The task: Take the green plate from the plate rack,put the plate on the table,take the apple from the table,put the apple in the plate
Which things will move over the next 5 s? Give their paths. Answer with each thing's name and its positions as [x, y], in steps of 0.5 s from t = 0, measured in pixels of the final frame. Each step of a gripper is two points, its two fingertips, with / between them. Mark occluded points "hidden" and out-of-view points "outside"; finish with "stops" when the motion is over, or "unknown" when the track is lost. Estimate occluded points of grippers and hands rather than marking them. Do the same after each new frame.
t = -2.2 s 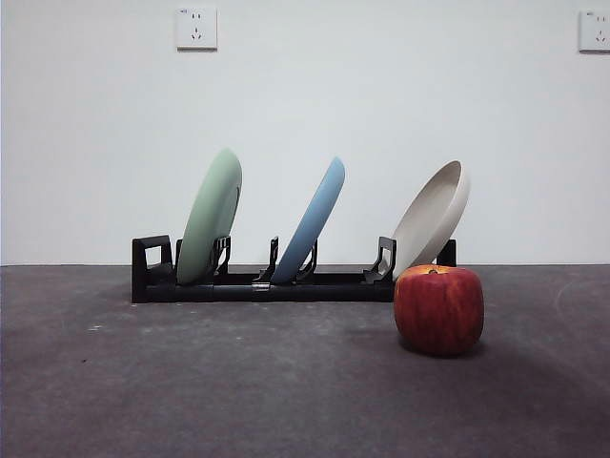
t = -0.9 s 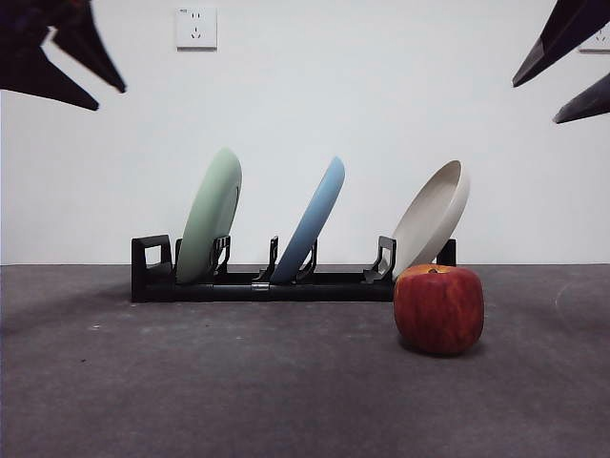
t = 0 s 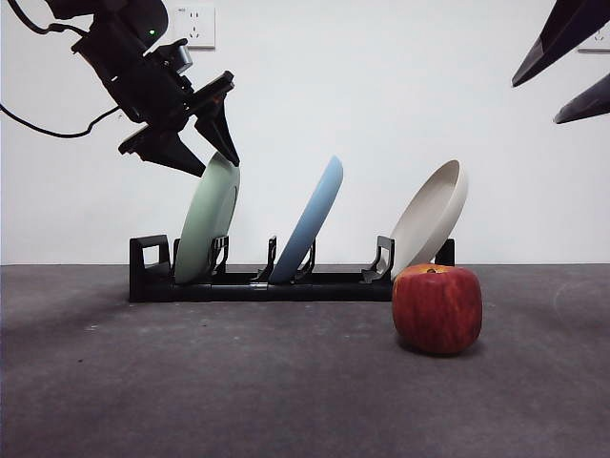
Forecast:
green plate: [208, 217] [210, 207] [198, 77] [201, 82] [224, 224] [222, 322] [225, 335] stops
red apple: [439, 309] [439, 309] [439, 309] [439, 309] [439, 309] [439, 309] [439, 309] [441, 310] [440, 302] [367, 233] [239, 180]
left gripper: [203, 175]/[237, 165] [228, 157]/[236, 156] outside [279, 59]/[287, 61] [276, 204]/[284, 207] [265, 291]/[292, 311] outside outside outside outside outside
right gripper: [514, 85]/[555, 121] [515, 85]/[556, 121] [512, 84]/[554, 120] [513, 84]/[554, 120] [514, 84]/[555, 120] [508, 84]/[555, 127] [455, 96]/[523, 133] [407, 211]/[490, 221] [398, 333]/[479, 316] [325, 260]/[401, 251] [193, 203]/[270, 207]

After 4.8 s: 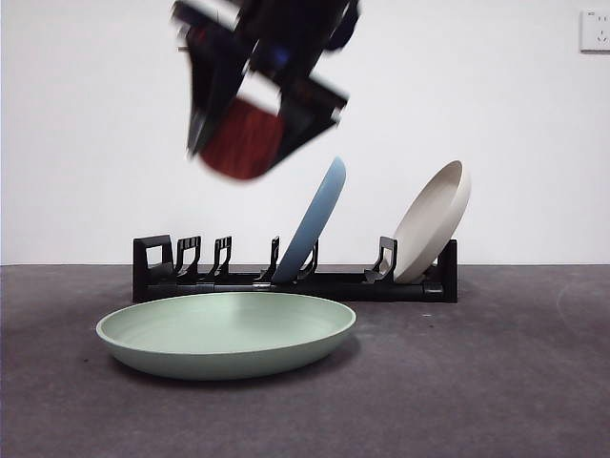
red apple: [240, 136] [238, 254] [237, 300] [234, 301] [226, 302] stops
left gripper: outside outside outside outside outside outside [107, 82]/[113, 74] [73, 143]/[81, 134] [79, 133]/[86, 122] outside outside
right gripper: [192, 156]/[269, 167] [194, 283]/[272, 276] [194, 333]/[273, 318] [179, 312]/[278, 304] [209, 132]/[300, 153] [351, 50]/[397, 66] outside [422, 182]/[425, 190] stops

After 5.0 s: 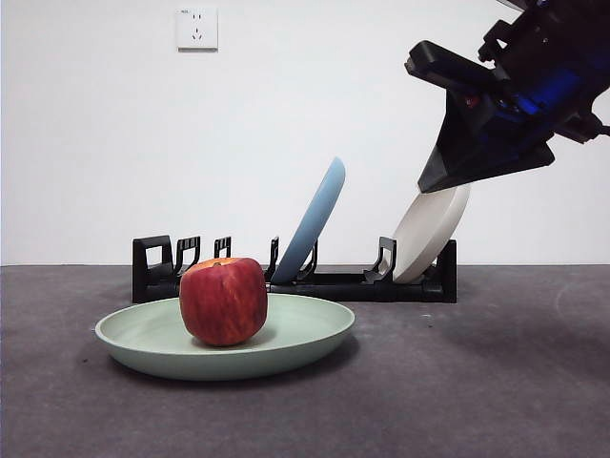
right gripper: [418, 184]/[422, 192] [418, 184]/[422, 192] [421, 183]/[425, 190] [497, 147]/[501, 156] outside outside outside outside outside outside outside

